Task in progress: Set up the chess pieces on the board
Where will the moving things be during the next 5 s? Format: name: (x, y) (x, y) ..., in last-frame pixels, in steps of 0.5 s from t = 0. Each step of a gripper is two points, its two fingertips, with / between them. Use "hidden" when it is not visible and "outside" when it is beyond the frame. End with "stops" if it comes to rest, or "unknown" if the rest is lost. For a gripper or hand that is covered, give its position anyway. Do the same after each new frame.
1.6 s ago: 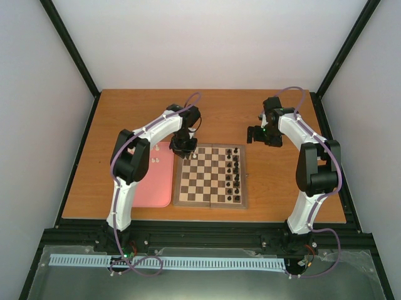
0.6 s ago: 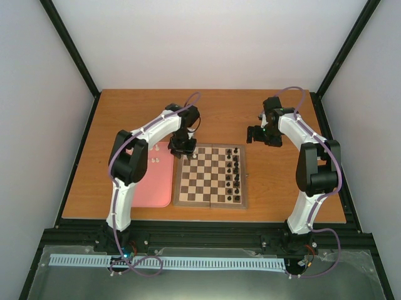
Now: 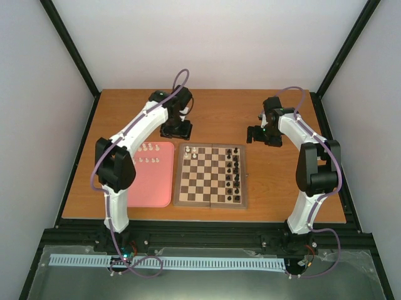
white pawn: (157, 160) (157, 160) (157, 160) (157, 160) (157, 160) (157, 160) (157, 160) (158, 160) (166, 159) (179, 159) (189, 160)
robot's left gripper: (171, 137)/(186, 139) (152, 137)/(164, 137) (153, 145)/(164, 145) (153, 151)/(162, 150) (153, 158)/(161, 157) (155, 157)/(162, 156) (156, 159)/(161, 159) (158, 159)/(159, 159) (168, 158)/(169, 158) (183, 160)/(184, 160) (191, 161)/(193, 161)

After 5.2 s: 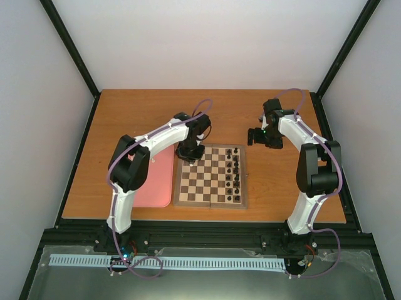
robot's left gripper: (192, 163)/(193, 163) (194, 161)/(195, 161) (193, 161)/(196, 162) (192, 161)/(197, 162) (192, 159)/(199, 161) (184, 142)/(199, 145) (148, 136)/(161, 134) (153, 145)/(162, 144) (154, 146)/(163, 146) (155, 148)/(161, 148) (156, 149)/(160, 149)

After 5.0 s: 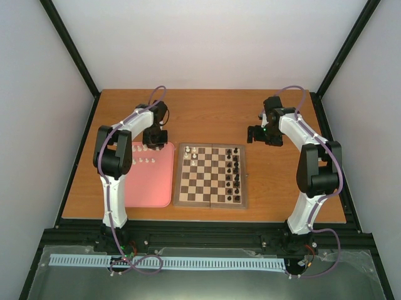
white bishop: (157, 148) (157, 147) hidden hidden hidden hidden (186, 163) stops
robot's left gripper: (156, 149)/(160, 149) (157, 148)/(158, 148) (159, 143)/(161, 143) (182, 158)/(184, 158) (184, 163)/(185, 164) (185, 163)/(186, 163) (186, 162)/(188, 163) (186, 162)/(188, 163) (186, 162)/(188, 163) (185, 162)/(189, 163) (181, 157)/(189, 159)

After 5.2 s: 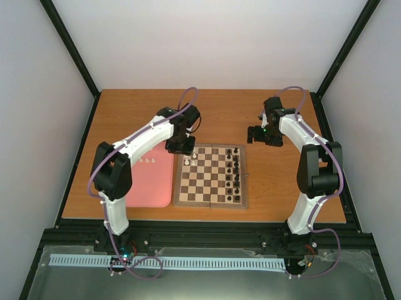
white pawn: (153, 160) (153, 160) (153, 160) (153, 160) (153, 160) (154, 160) (154, 160) hidden (184, 171) (187, 169) (188, 169)
robot's left gripper: (179, 153)/(189, 155) (149, 150)/(164, 149) (152, 158)/(164, 156) (150, 158)/(161, 157) (150, 159)/(160, 158) (152, 160)/(157, 160) (154, 160)/(155, 160) (162, 154)/(163, 154) (183, 171)/(184, 171) (188, 167)/(189, 167) (188, 169)/(189, 169)

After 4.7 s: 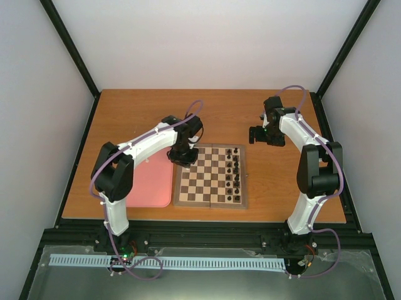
robot's left gripper: (188, 167)/(189, 167) (189, 170)/(190, 170) (192, 170)/(193, 170) (193, 168)/(194, 169) (193, 168)/(195, 168) (193, 168)/(197, 169) (192, 168)/(197, 169) (187, 165)/(194, 166) (158, 142)/(170, 143) (148, 147)/(160, 147) (145, 147)/(157, 146)

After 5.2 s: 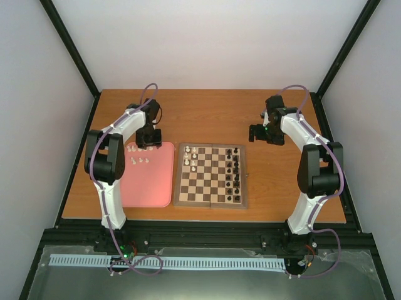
tall white chess piece: (150, 147) (150, 147) (152, 147) (152, 147) hidden (178, 169) (180, 169) (184, 168) stops
robot's left gripper: (146, 148)/(157, 148) (148, 149)/(157, 148) (149, 149)/(155, 148) (151, 148)/(154, 148) (159, 146)/(161, 146) (176, 169)/(179, 169) (181, 172)/(183, 172) (185, 168)/(187, 168) stops

